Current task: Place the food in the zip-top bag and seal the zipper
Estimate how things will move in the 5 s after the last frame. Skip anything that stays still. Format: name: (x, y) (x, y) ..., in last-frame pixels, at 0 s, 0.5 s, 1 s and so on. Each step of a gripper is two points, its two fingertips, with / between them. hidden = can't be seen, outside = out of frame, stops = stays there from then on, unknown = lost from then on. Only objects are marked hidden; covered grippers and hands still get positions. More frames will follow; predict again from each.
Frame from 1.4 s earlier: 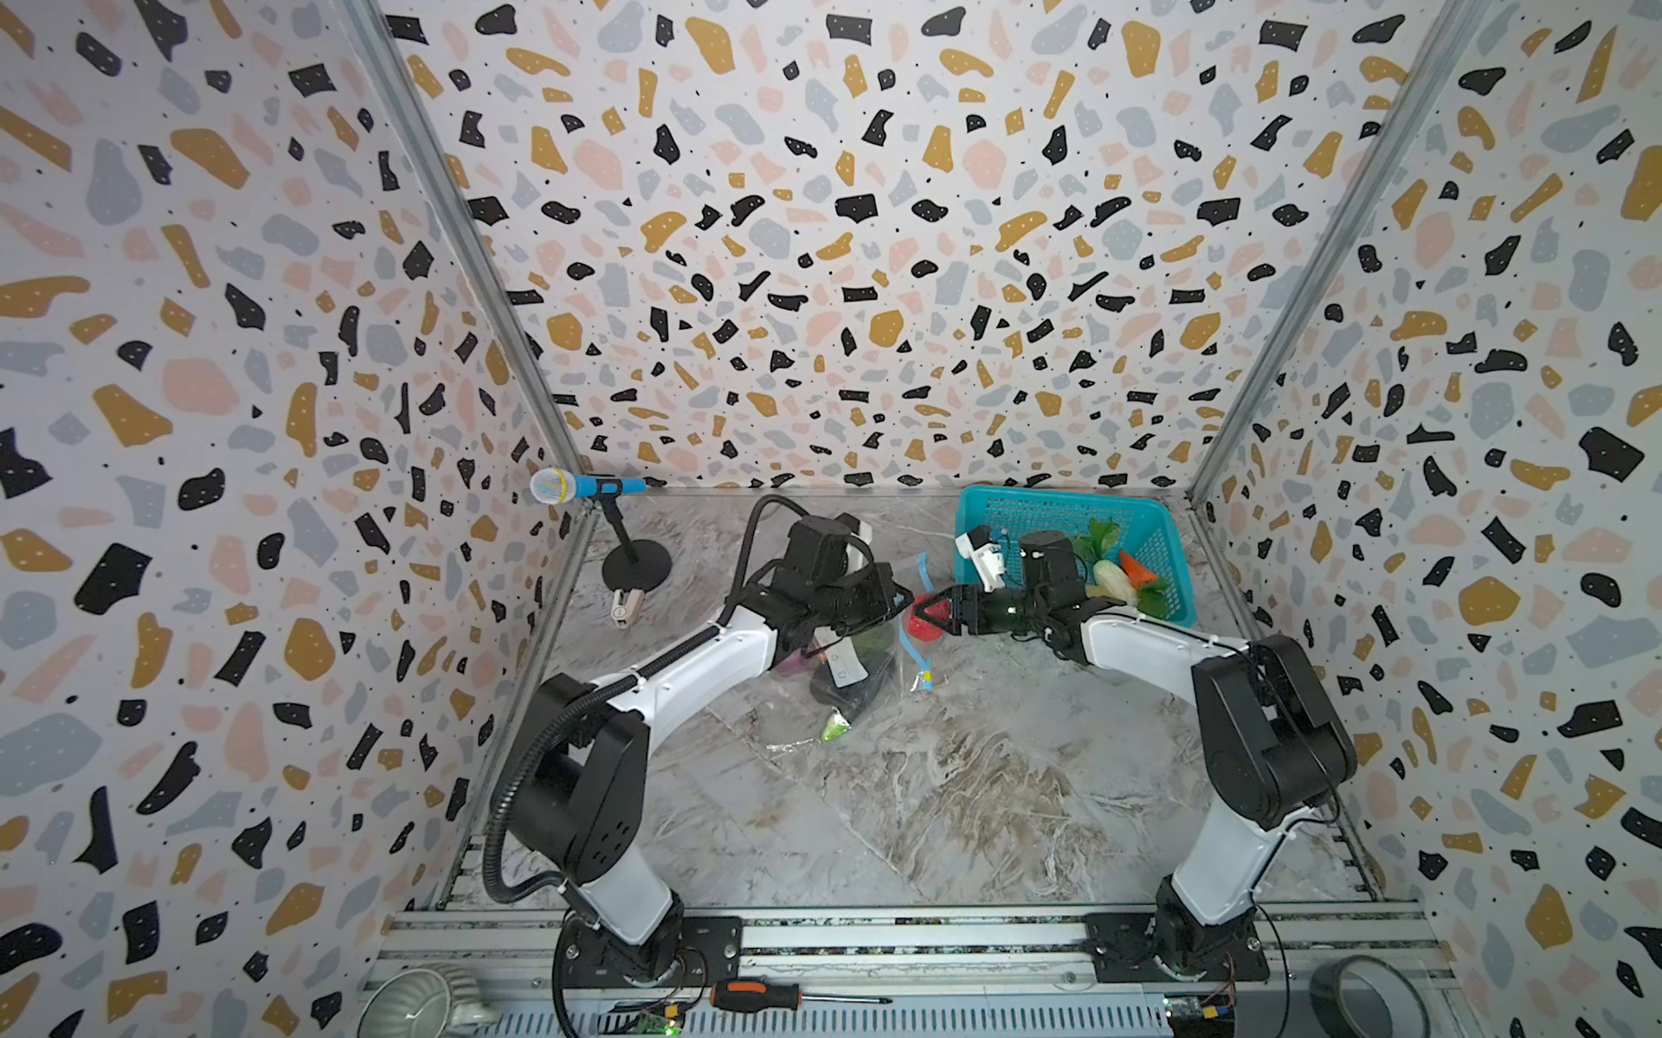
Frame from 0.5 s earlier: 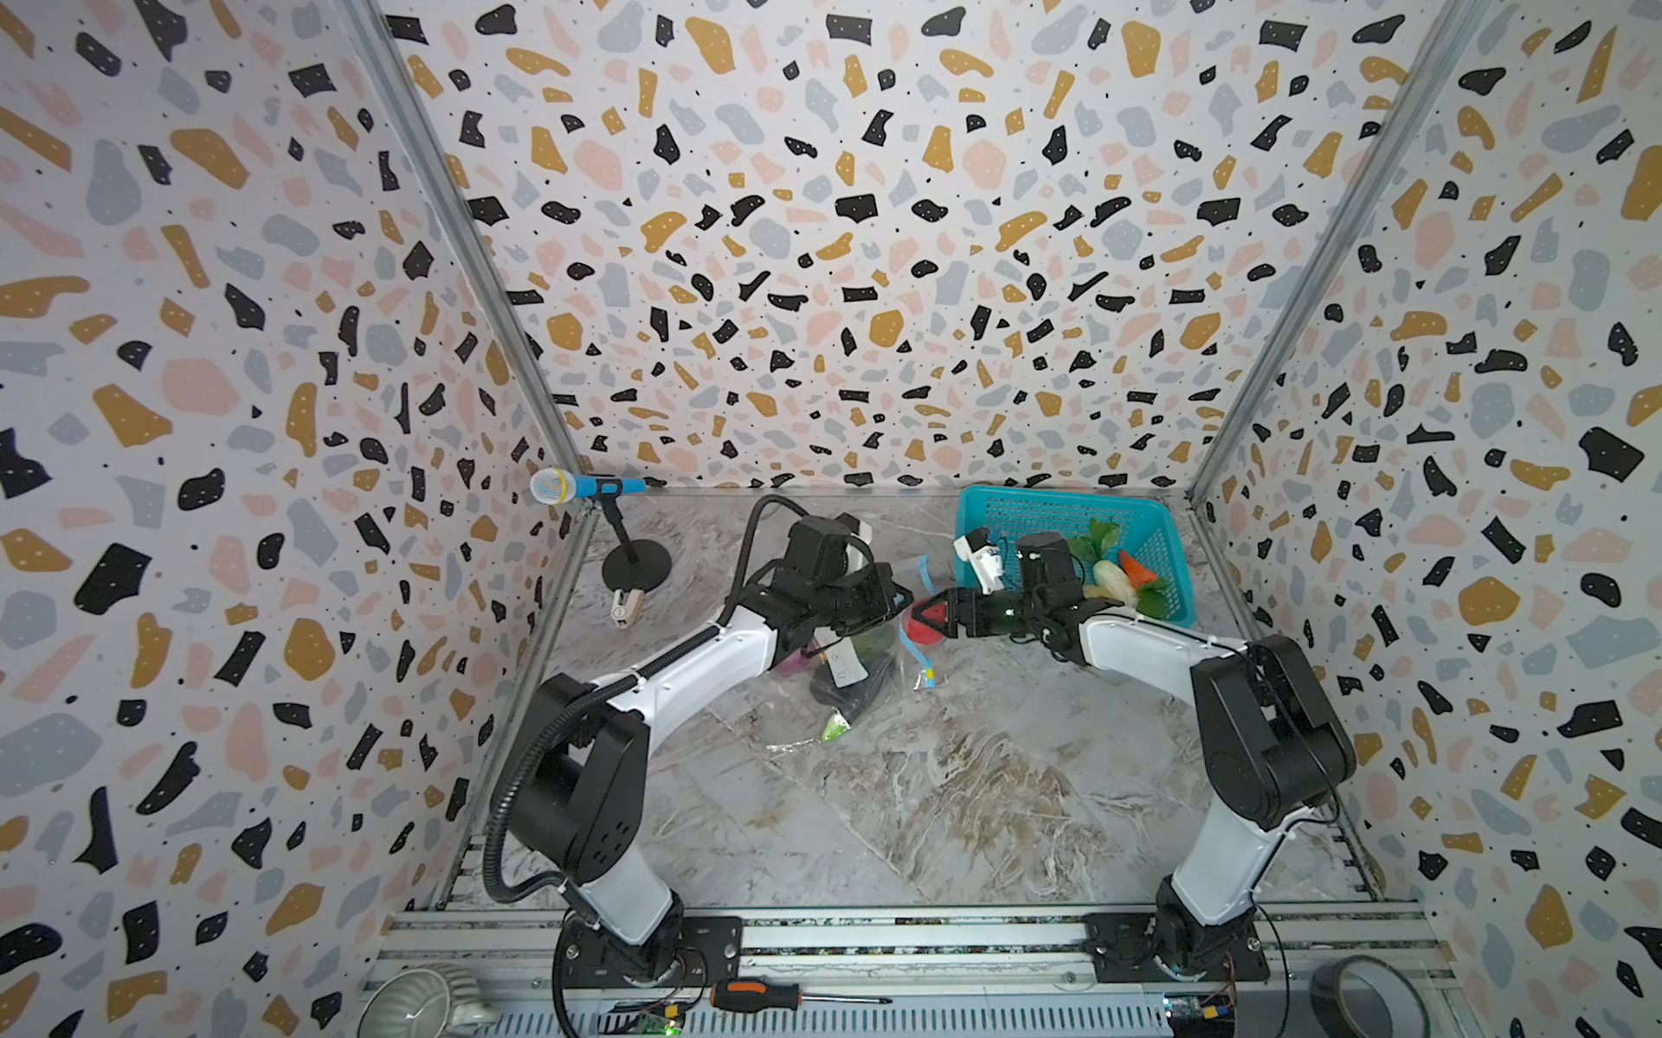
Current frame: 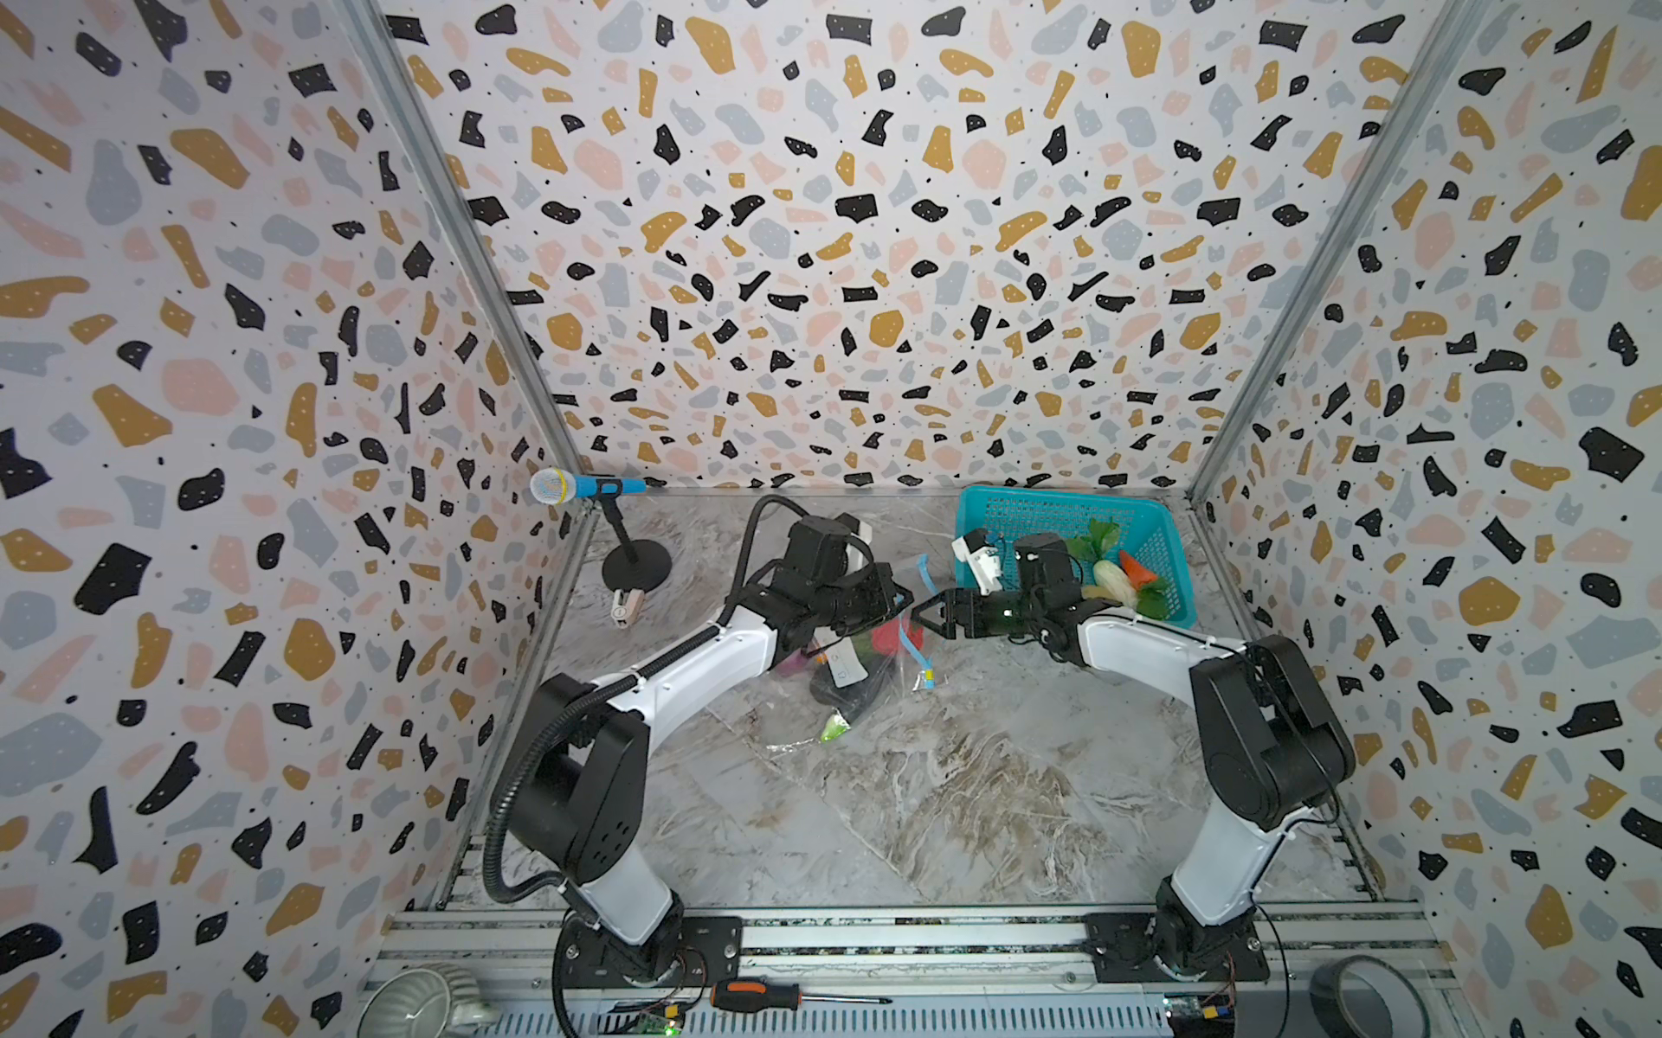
clear zip-top bag: (852, 649) (852, 648) (852, 647) (852, 646) (844, 638) (823, 623) (794, 613) (771, 603) (774, 598) (801, 615) (828, 633)
red toy pepper: (893, 636) (894, 637) (895, 638) (896, 638) (880, 636) (839, 631) (772, 644) (753, 646) (756, 643) (781, 641) (806, 639)
dark toy eggplant: (857, 698) (856, 697) (855, 696) (854, 695) (847, 695) (826, 684) (801, 676) (786, 668) (787, 666) (800, 673) (813, 681)
robot's left gripper: (913, 594)/(913, 594) (913, 594)/(913, 594) (913, 591)/(913, 591) (911, 587)/(911, 587) (897, 580)/(897, 580) (858, 552)/(858, 552) (782, 541)/(782, 541) (760, 529)/(760, 529) (773, 524)/(773, 524) (810, 536)/(810, 536) (879, 600)/(879, 600)
robot's right gripper: (911, 615)/(939, 613) (916, 613)/(946, 612) (949, 609)/(974, 615) (933, 623)/(944, 627) (919, 607)/(922, 608) (891, 587)/(894, 588) (858, 547)/(861, 547) (830, 556)/(846, 557) (815, 523)/(841, 522) (842, 573)/(851, 573) (909, 637)/(916, 638)

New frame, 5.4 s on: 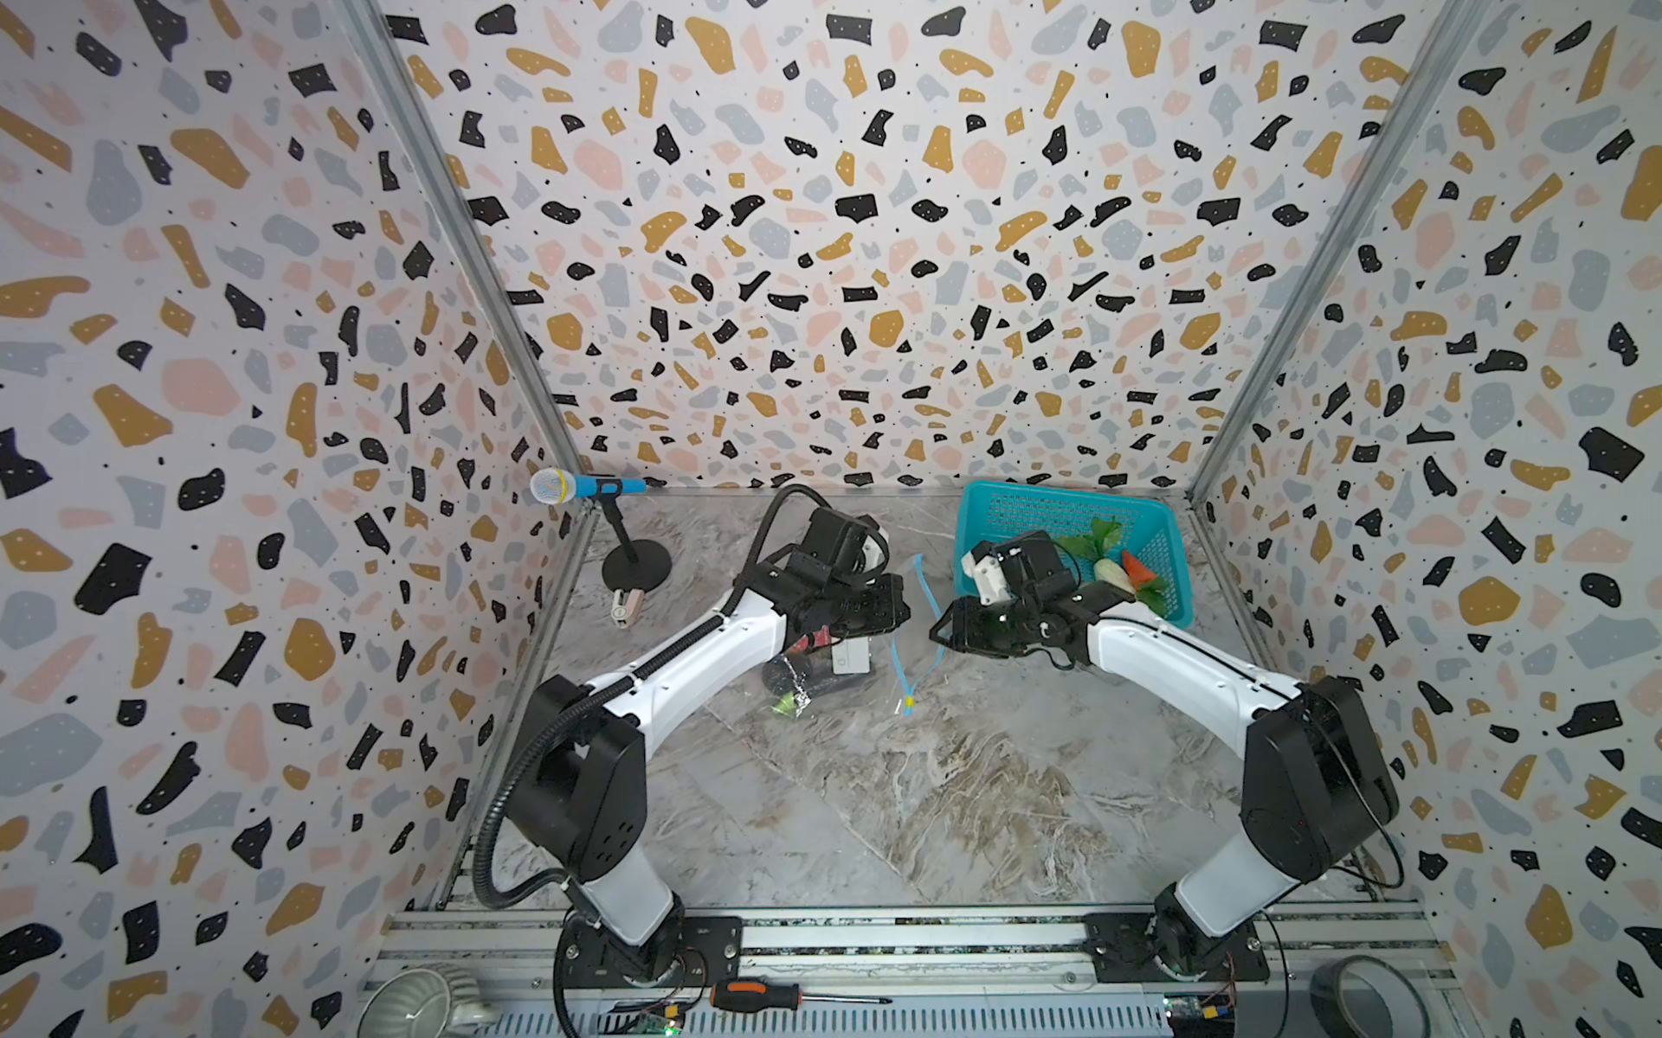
yellow toy potato: (1096, 594) (1096, 594) (1096, 594) (1093, 594) (1088, 594) (1080, 592) (1070, 592) (1059, 586) (1052, 581) (1052, 542) (967, 593)
robot's right gripper: (932, 633)/(954, 638) (1035, 536)/(1067, 544) (1079, 579)/(1122, 588) (1072, 592)/(1117, 601) (1063, 593)/(1107, 602) (1058, 592)/(1096, 600) (1049, 588)/(1086, 597) (1037, 575)/(1069, 590) (1036, 559)/(1064, 576) (1038, 514)/(1065, 531) (961, 561)/(979, 583)

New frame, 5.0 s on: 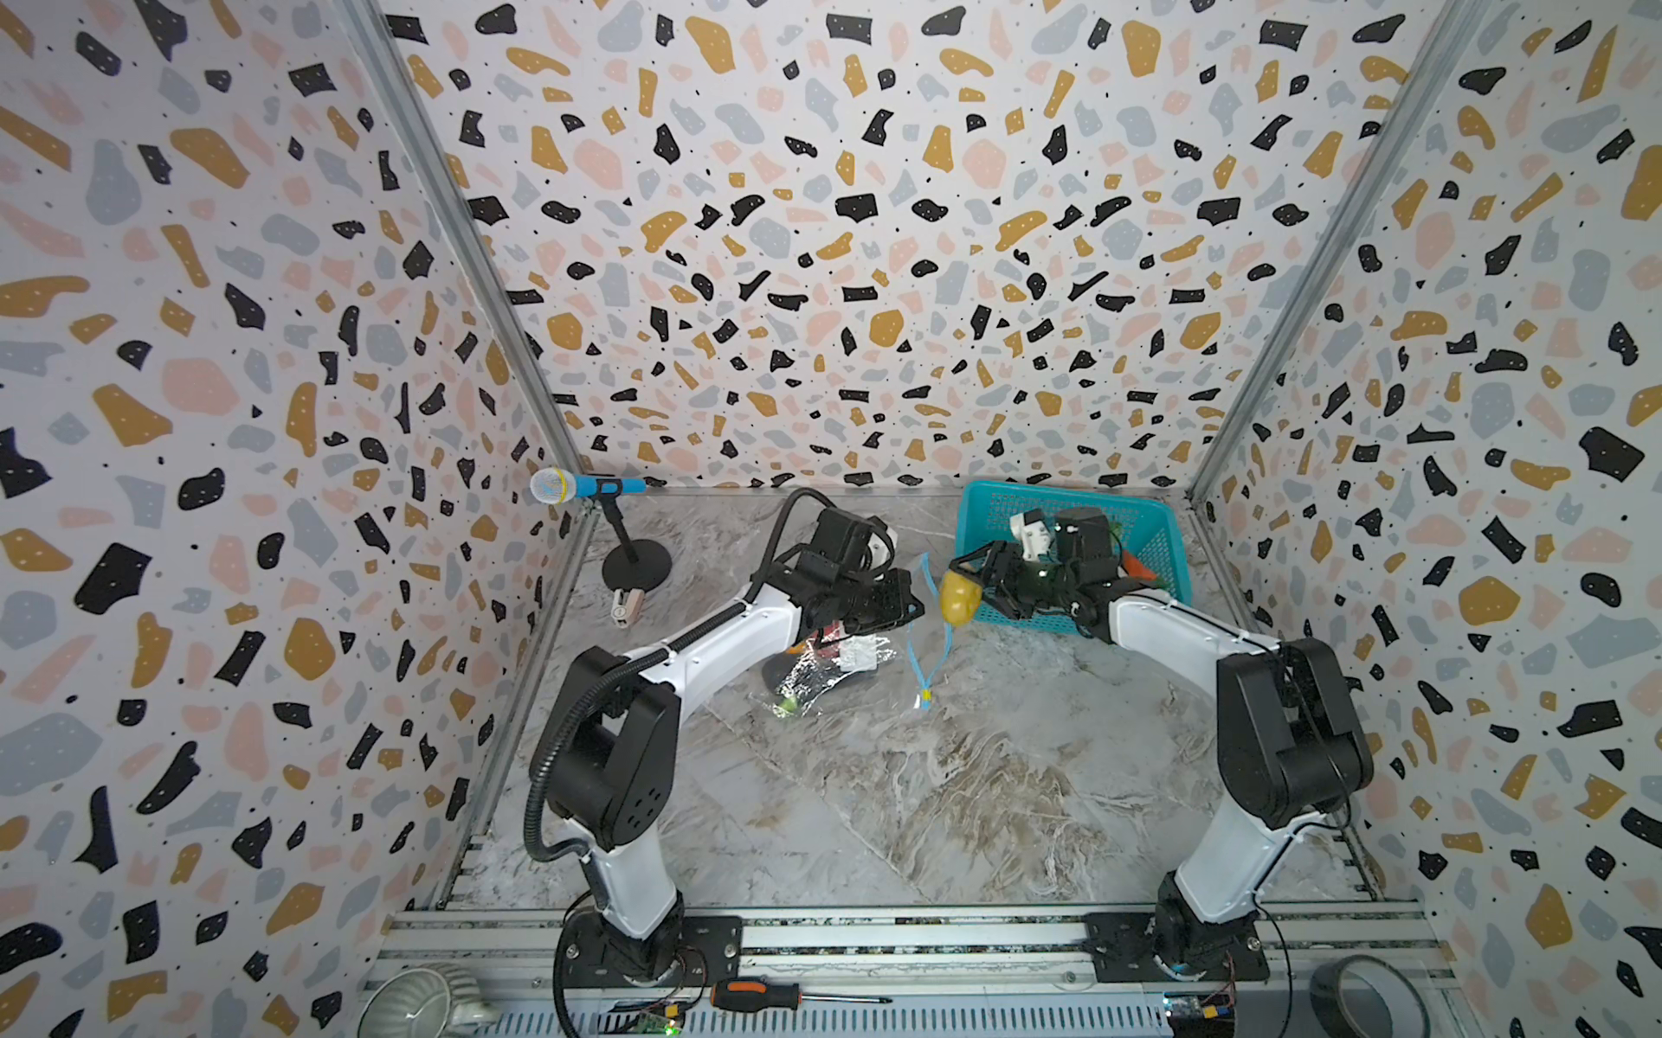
yellow toy potato: (961, 597) (942, 610) (930, 621) (929, 623) (927, 625) (927, 625) (924, 627) (887, 651) (870, 638) stops
robot's right gripper: (954, 564)/(971, 586) (927, 585)/(944, 606) (922, 587)/(940, 606) (921, 589)/(939, 608) (917, 595)/(936, 613) (913, 591)/(935, 611) (914, 587)/(937, 607) (920, 593)/(945, 609) (947, 593)/(978, 605) (1038, 530)/(1078, 533) (1095, 574)/(1132, 574)

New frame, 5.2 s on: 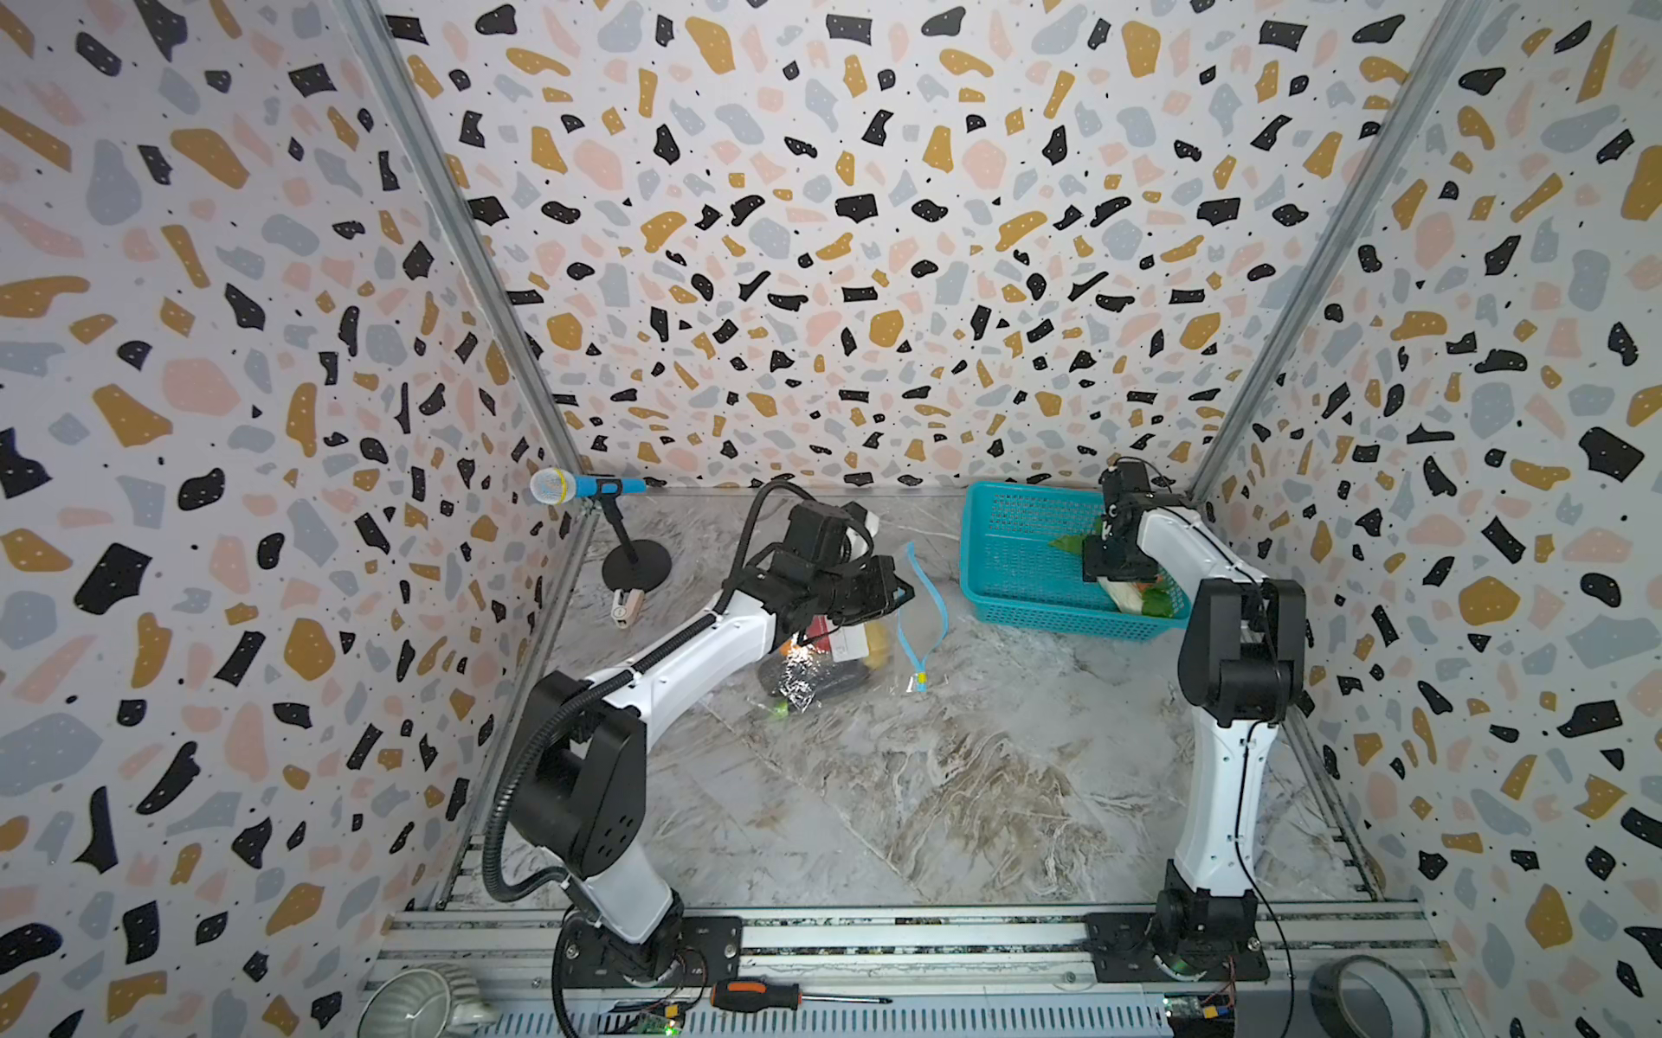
white radish with green leaves: (1106, 573) (1105, 573) (1088, 571) (1079, 569) (1075, 567) (1073, 569) (1068, 570) (1053, 544) (1029, 505) (991, 517) (952, 532)
robot's right gripper: (1093, 575)/(1130, 575) (1091, 577)/(1127, 576) (1072, 583)/(1114, 583) (1055, 576)/(1092, 579) (1052, 568)/(1087, 572) (1054, 578)/(1090, 581) (1058, 580)/(1084, 583) (1046, 541)/(1069, 547) (1011, 488)/(1030, 497) (977, 501)/(993, 511) (938, 514)/(954, 523)

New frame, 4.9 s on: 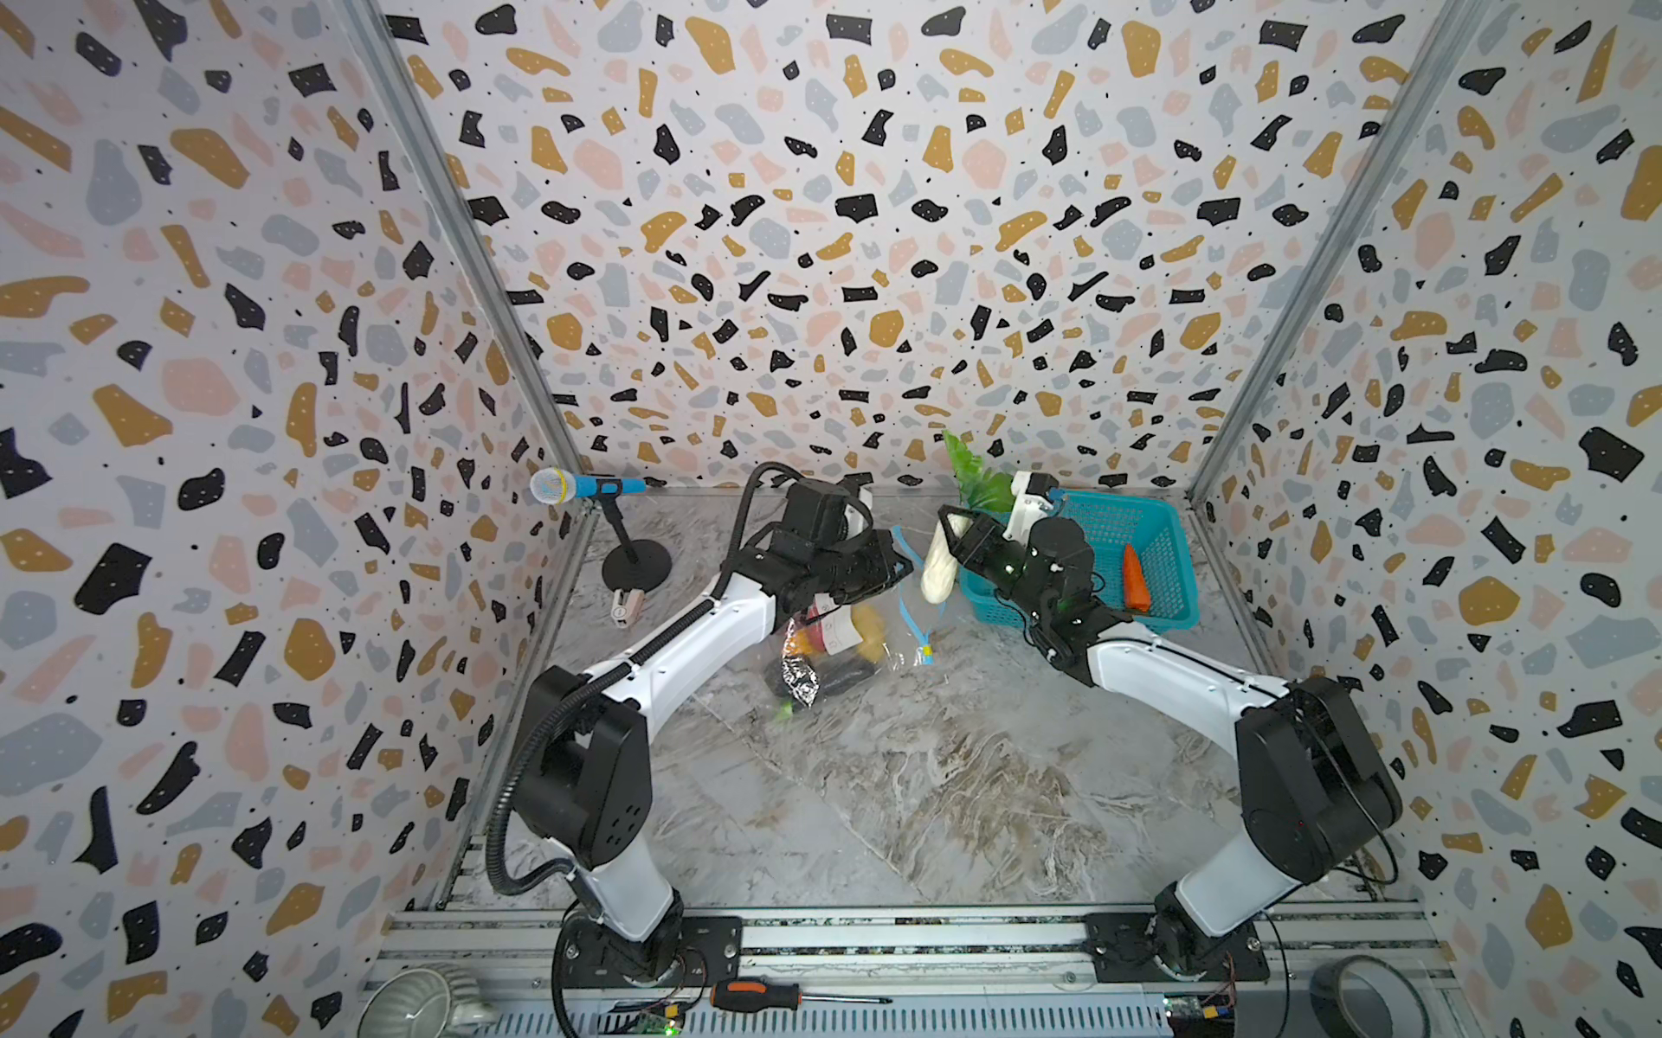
white radish with green leaves: (956, 529) (938, 545) (928, 564) (913, 580) (896, 593) (885, 598) stops
robot's right gripper: (945, 509)/(960, 518) (925, 525)/(941, 534) (915, 552)/(933, 561) (900, 563)/(920, 570) (887, 580)/(904, 583) (868, 581)/(894, 580) (889, 569)/(920, 566) (940, 574)/(963, 579) (942, 591)/(962, 603) (910, 614)/(923, 634) (911, 616)/(913, 619)

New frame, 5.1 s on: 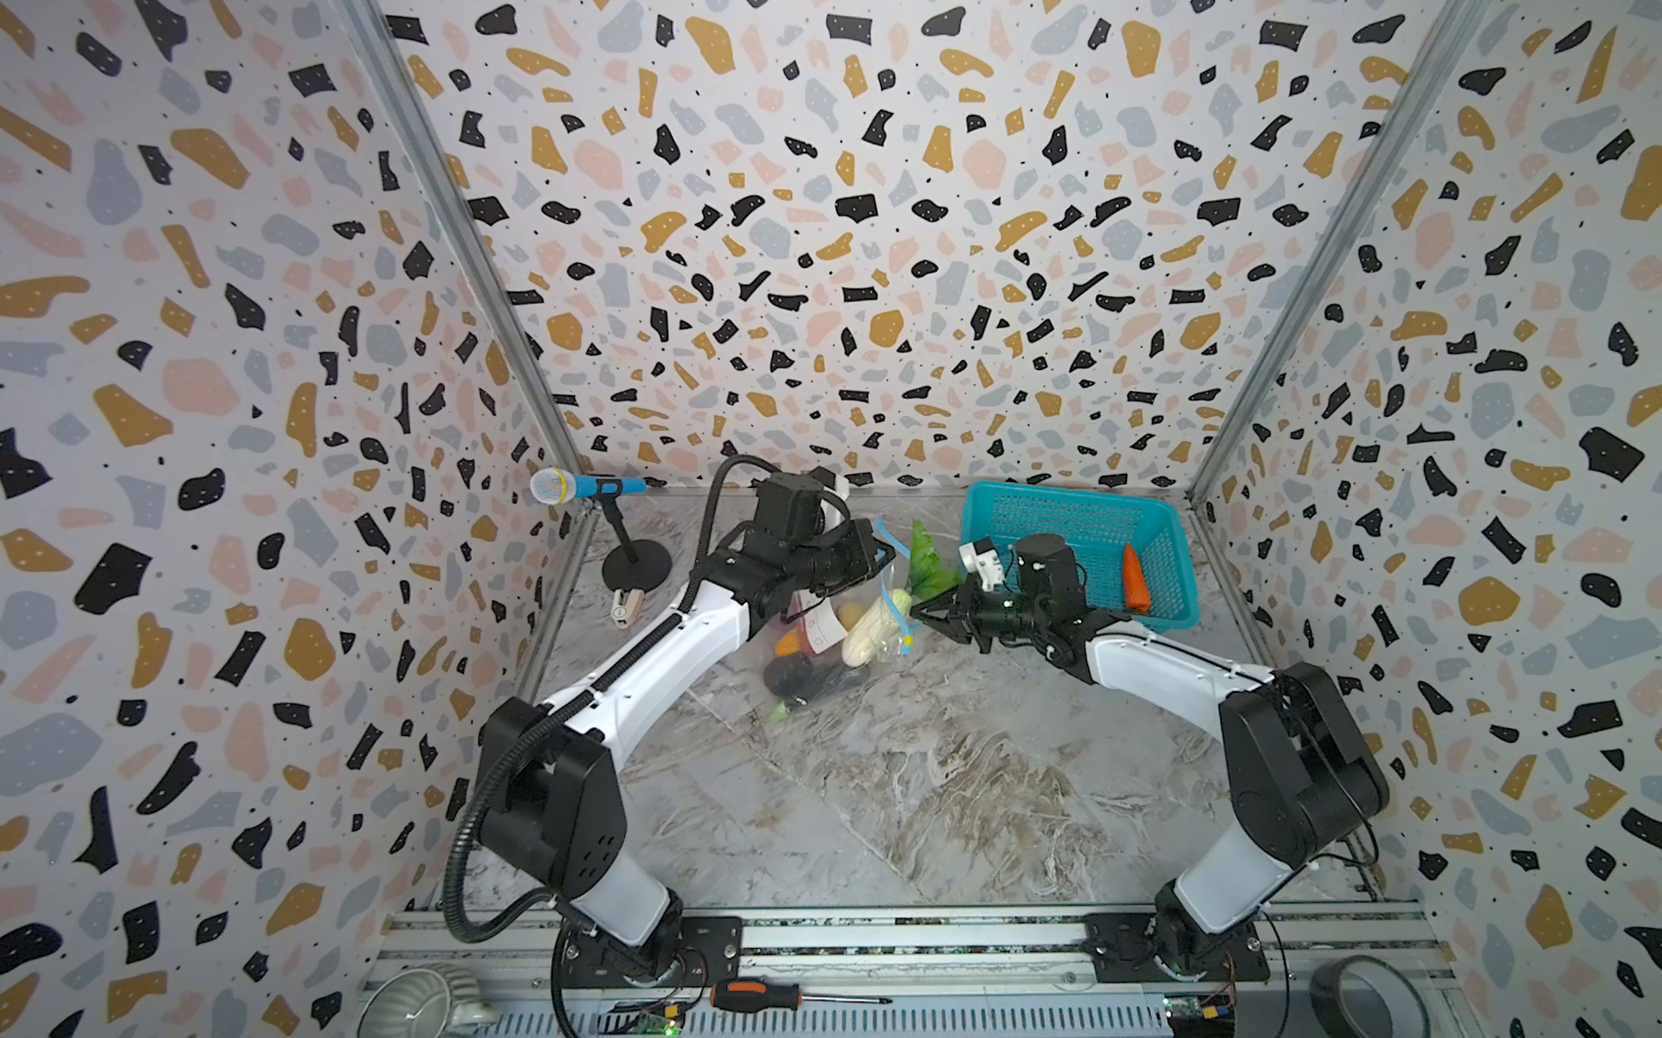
clear zip-top bag: (839, 623) (841, 602) (847, 584) (850, 585) (859, 591) (867, 598) stops
white radish with green leaves: (886, 607) (849, 612) (840, 625) (846, 625) (858, 622) (869, 620) stops
dark toy eggplant: (823, 682) (836, 675) (861, 658) (867, 657) (875, 659) stops
robot's left gripper: (892, 550)/(892, 550) (873, 529)/(873, 529) (839, 506)/(839, 506) (855, 514)/(855, 514) (880, 528)/(880, 528) (889, 545)/(889, 545) stops
robot's right gripper: (911, 612)/(911, 613) (895, 572)/(895, 572) (885, 549)/(886, 549) (905, 544)/(917, 551) (1022, 528)/(1046, 533) (1096, 552)/(1122, 556) (1123, 581)/(1151, 583) (1121, 584)/(1148, 587) (1109, 580)/(1134, 587) (1103, 578)/(1122, 585) (1099, 575)/(1114, 584)

